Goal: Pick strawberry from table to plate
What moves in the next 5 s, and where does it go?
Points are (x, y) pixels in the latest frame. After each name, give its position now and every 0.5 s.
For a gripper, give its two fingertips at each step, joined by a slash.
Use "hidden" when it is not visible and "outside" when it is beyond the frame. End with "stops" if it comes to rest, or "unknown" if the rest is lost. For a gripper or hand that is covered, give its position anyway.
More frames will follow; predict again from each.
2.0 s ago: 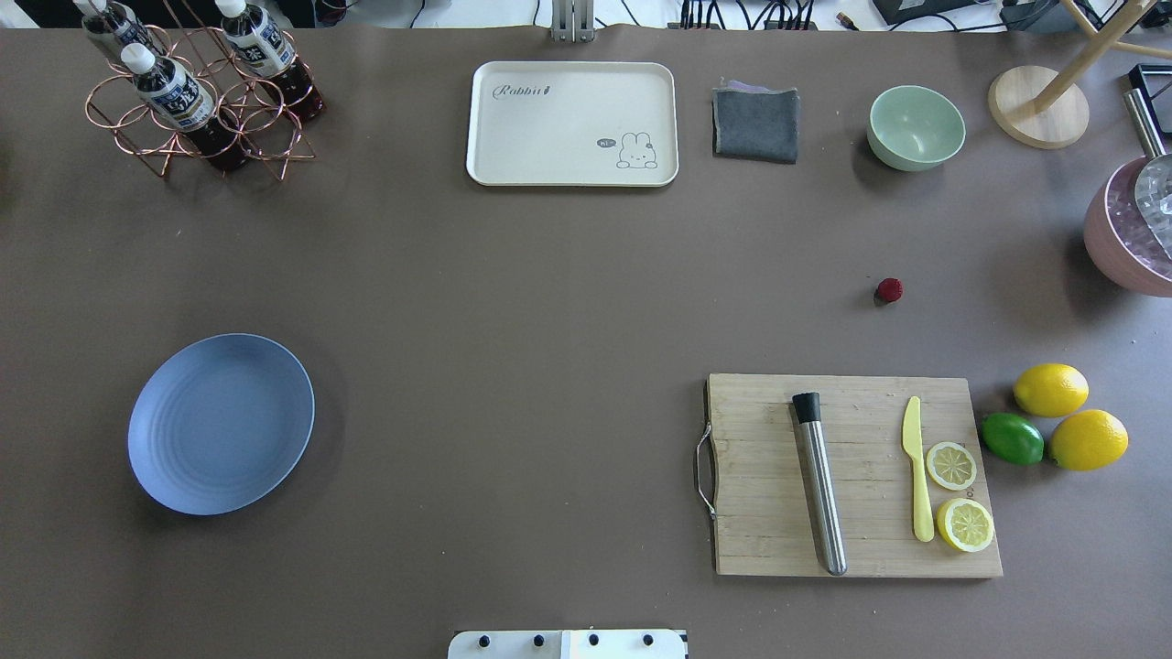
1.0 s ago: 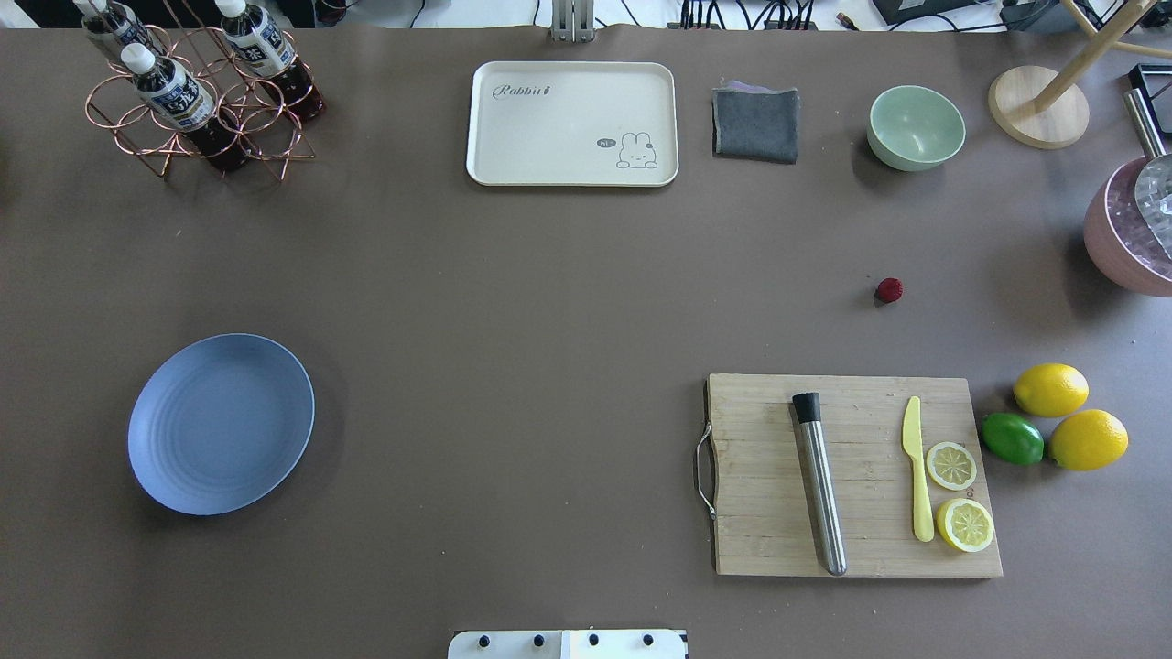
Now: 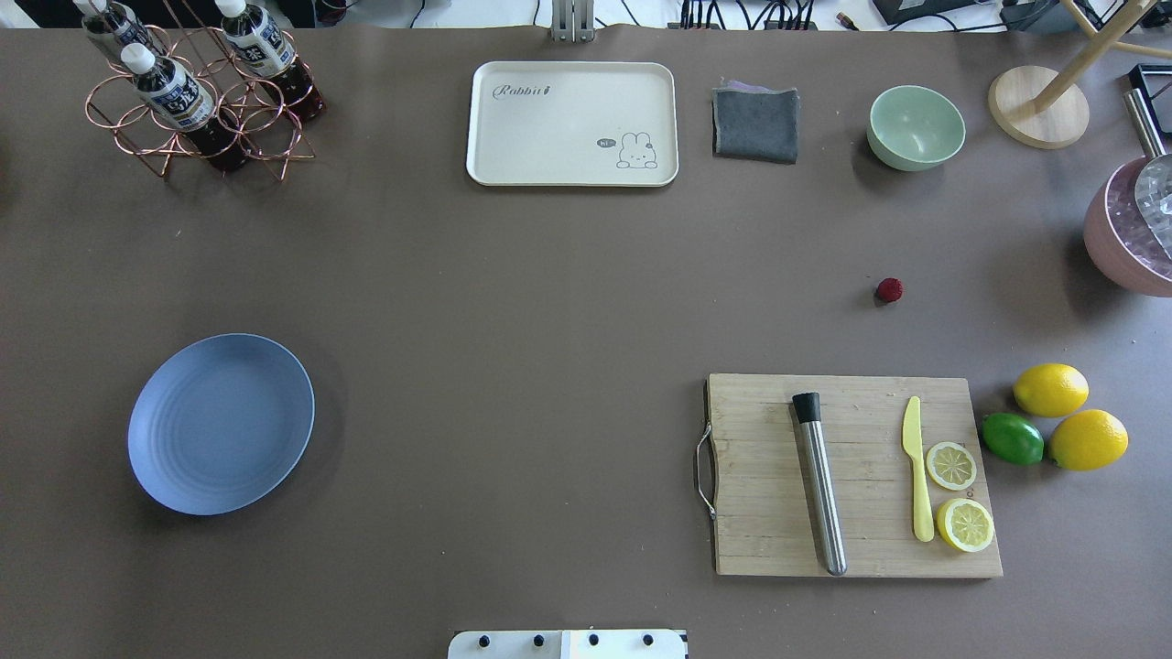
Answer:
blue plate: (222, 423) (222, 423) (222, 423) (222, 423) (222, 423) (222, 423) (222, 423) (239, 424) (303, 388) (427, 342) (529, 320)
robot's left gripper: outside outside outside (19, 317)/(66, 332) (98, 378)/(143, 391) (126, 401)/(166, 414) (138, 407)/(170, 417) (158, 408)/(173, 412) (222, 378)/(224, 379) (360, 322)/(362, 322) (464, 306)/(467, 305)

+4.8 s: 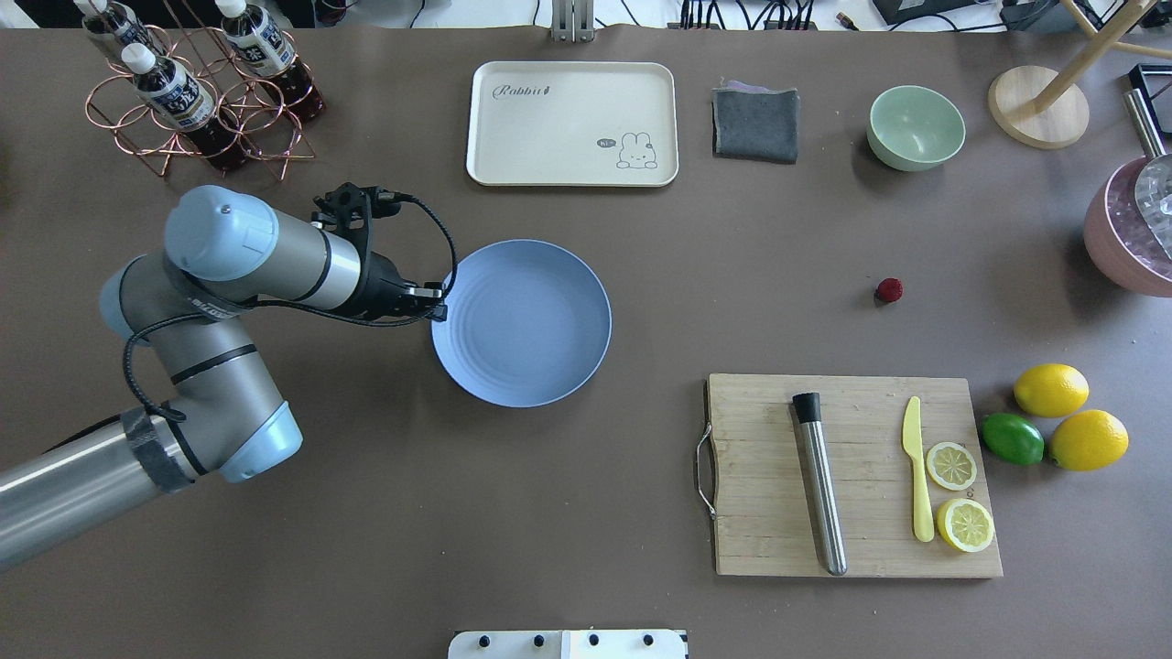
blue plate: (522, 322) (541, 316) (561, 309) (571, 306) stops
red strawberry: (888, 291) (888, 291) (888, 291) (888, 291) (888, 291) (888, 291) (888, 291) (888, 291) (886, 290) (853, 279) (770, 273)
robot's left gripper: (439, 314)/(441, 313) (487, 295)/(490, 295) (462, 291)/(499, 289) (346, 257)/(404, 263) (79, 201)/(135, 225) outside outside outside outside outside outside
robot's right gripper: outside outside outside (1093, 264)/(1162, 260) (943, 256)/(1010, 257) (868, 255)/(933, 259) (853, 270)/(913, 273) (853, 282)/(900, 285) (861, 284)/(893, 286) (843, 274)/(863, 277) (740, 259)/(761, 268)

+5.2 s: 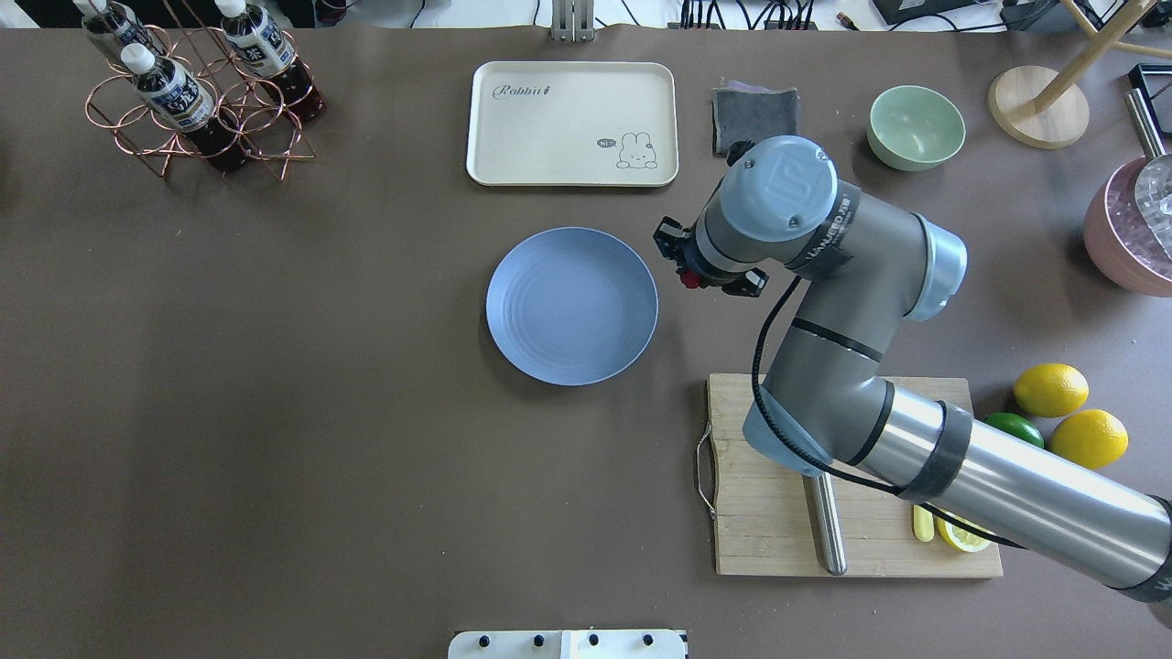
red strawberry: (692, 276) hidden hidden hidden hidden hidden (577, 320) stops
robot's right gripper: (685, 266)/(705, 278) (602, 281)/(620, 295) (572, 304)/(590, 318) (567, 312)/(586, 328) (554, 288)/(603, 328) (608, 255)/(665, 293) (756, 219)/(823, 242) (993, 222)/(1068, 222) outside outside outside

